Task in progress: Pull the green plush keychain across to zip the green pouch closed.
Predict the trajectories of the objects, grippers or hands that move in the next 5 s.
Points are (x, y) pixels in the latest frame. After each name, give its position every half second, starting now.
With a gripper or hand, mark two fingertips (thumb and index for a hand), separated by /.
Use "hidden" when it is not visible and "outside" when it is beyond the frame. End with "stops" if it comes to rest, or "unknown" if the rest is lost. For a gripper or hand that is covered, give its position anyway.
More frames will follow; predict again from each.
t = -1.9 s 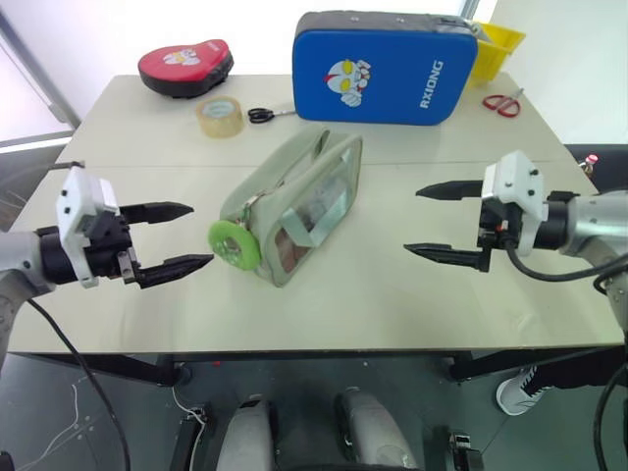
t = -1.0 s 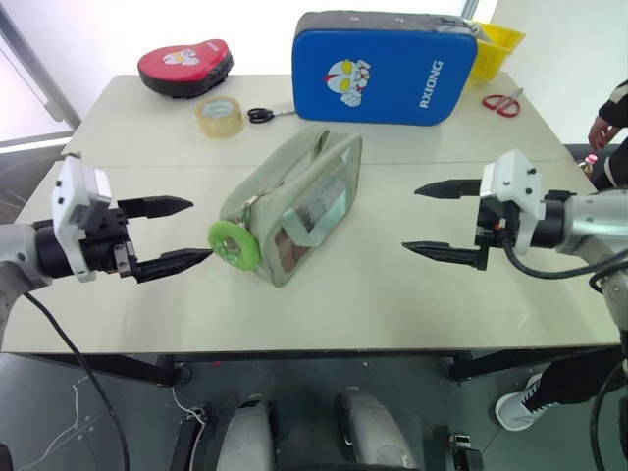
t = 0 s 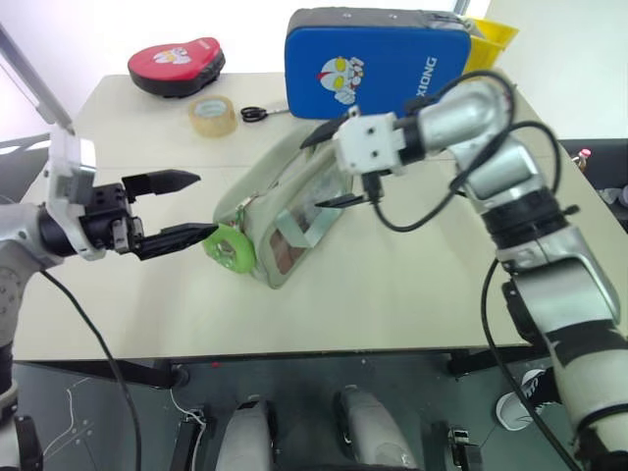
green zippered pouch: (287, 205) (287, 198) (316, 209) (343, 188) (331, 204) stops
green plush keychain: (229, 248) (210, 200) (225, 195) (261, 161) (240, 189) (240, 189) (240, 189) (239, 187) (240, 187) (239, 186) (240, 180)
left gripper: (201, 178)/(219, 227) (197, 181)/(217, 230) (201, 184)/(221, 232) (210, 184)/(227, 232) (209, 186)/(226, 235) (212, 189)/(228, 237) (212, 190)/(228, 235) (200, 180)/(222, 218) (229, 188)/(236, 199) (226, 183)/(236, 198) (232, 178)/(238, 187)
right gripper: (299, 147)/(314, 205) (311, 162)/(309, 186) (328, 180)/(325, 189) (334, 175)/(330, 184) (320, 190)/(314, 204) (349, 142)/(340, 195) (398, 163)/(390, 208) (396, 187)/(390, 205) stops
human hand: outside (593, 163)/(588, 167) (590, 174)/(584, 178) outside (617, 181)/(612, 186) outside outside outside outside outside outside

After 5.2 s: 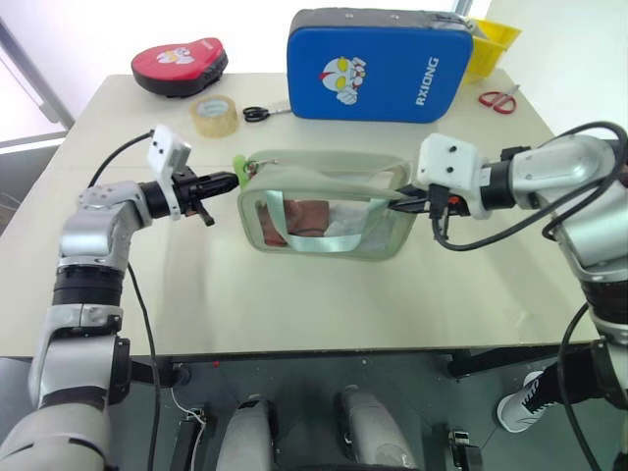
green plush keychain: (241, 178) (232, 176) (291, 154) (296, 159) (296, 159) (298, 160) (304, 157) (381, 146) (454, 190) hidden hidden
left gripper: (237, 177)/(239, 182) (223, 170)/(226, 174) (277, 139)/(284, 148) (243, 134)/(260, 163) (252, 188)/(255, 200) (258, 185)/(261, 190) (261, 185)/(264, 190) (261, 187)/(263, 192) (259, 191)/(261, 196) (243, 190)/(249, 206) (216, 185)/(230, 220)
right gripper: (394, 190)/(387, 205) (396, 190)/(390, 206) (395, 191)/(389, 206) (396, 191)/(389, 207) (398, 191)/(389, 209) (350, 144)/(341, 192) (302, 135)/(298, 167) (365, 140)/(363, 148) (442, 182)/(440, 189) (457, 207)/(448, 223) (450, 195)/(431, 228)

